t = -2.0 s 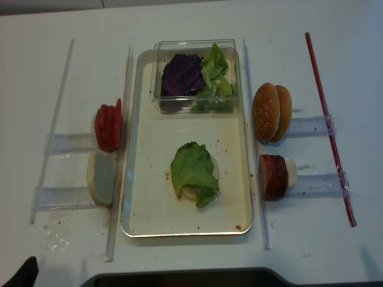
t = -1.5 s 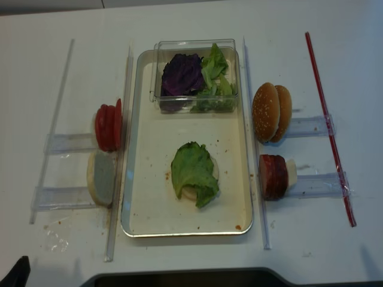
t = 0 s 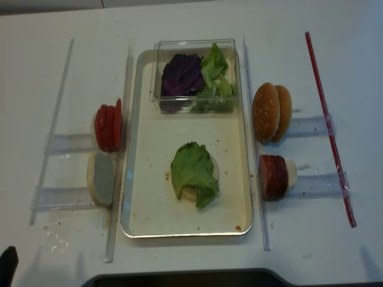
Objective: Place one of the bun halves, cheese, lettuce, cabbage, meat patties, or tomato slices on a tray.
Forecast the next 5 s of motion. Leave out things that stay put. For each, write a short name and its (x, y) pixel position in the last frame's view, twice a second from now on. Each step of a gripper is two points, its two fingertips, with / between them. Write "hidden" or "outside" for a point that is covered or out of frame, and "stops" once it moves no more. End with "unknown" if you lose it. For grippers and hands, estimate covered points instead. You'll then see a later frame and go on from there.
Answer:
black robot gripper: (10, 247)/(14, 247) (13, 223)/(18, 223) (25, 188)/(33, 190) (56, 146)/(75, 147) (92, 117)/(114, 114) (108, 101)/(128, 100) (111, 107)/(131, 109) (114, 114)/(135, 117) (116, 119)/(137, 124) (116, 124)/(133, 128) (116, 124)/(125, 126)

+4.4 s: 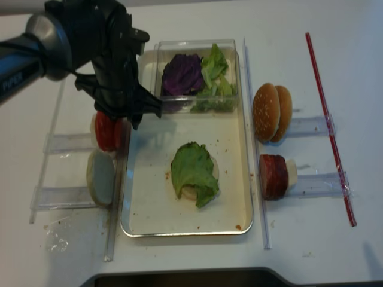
red tomato slice: (119, 124) (118, 125) (118, 125) (117, 125) (115, 123) (114, 110) (114, 99) (114, 89) (112, 104) (115, 148) (140, 144)
black robot gripper: (116, 124)/(135, 129) (116, 124)/(126, 126) (116, 124)/(122, 126) (115, 124)/(121, 126) (114, 122)/(120, 123) (114, 108)/(118, 109) (113, 97)/(118, 99) (112, 87)/(118, 88) (110, 98)/(116, 99) (112, 144)/(118, 145) (138, 142)/(141, 139)

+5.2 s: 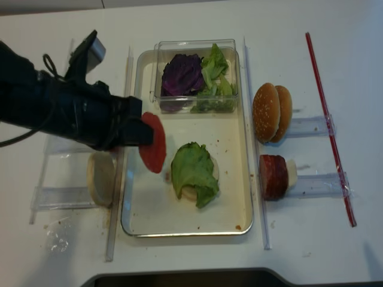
red tomato slice: (153, 142) (176, 137) (199, 156) (198, 162) (195, 159) (195, 158) (198, 166) (200, 167) (197, 168) (195, 169) (194, 167)
green lettuce leaf: (194, 173) (194, 173) (194, 173) (194, 173) (194, 173) (194, 172) (199, 176) (201, 178) (199, 178) stops
black robot gripper: (150, 141)/(153, 136) (172, 135)/(174, 130) (196, 153)/(199, 148) (196, 160)/(198, 155) (193, 157)/(195, 153) (192, 156)/(195, 151) (194, 164)/(197, 159) (196, 166)/(199, 161) (191, 168)/(205, 155) (185, 164)/(206, 147) (175, 143)/(195, 129)

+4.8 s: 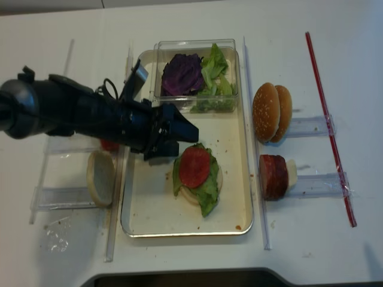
black robot gripper: (178, 151)/(198, 135) (168, 126)/(190, 116) (149, 104)/(171, 103) (117, 105)/(135, 111) (86, 118)/(104, 127) (53, 131)/(70, 134) (33, 175)/(55, 170) (16, 218)/(42, 216) (10, 243)/(31, 242) (12, 252)/(22, 252) (16, 257)/(21, 257)

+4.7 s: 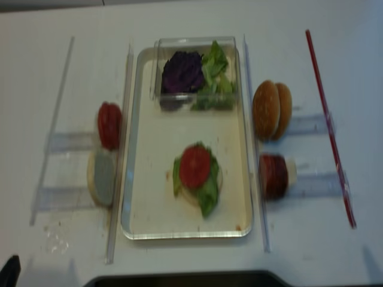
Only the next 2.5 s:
black robot gripper: (13, 256)/(18, 257) (18, 257)/(23, 258) (23, 259)/(28, 259) stops

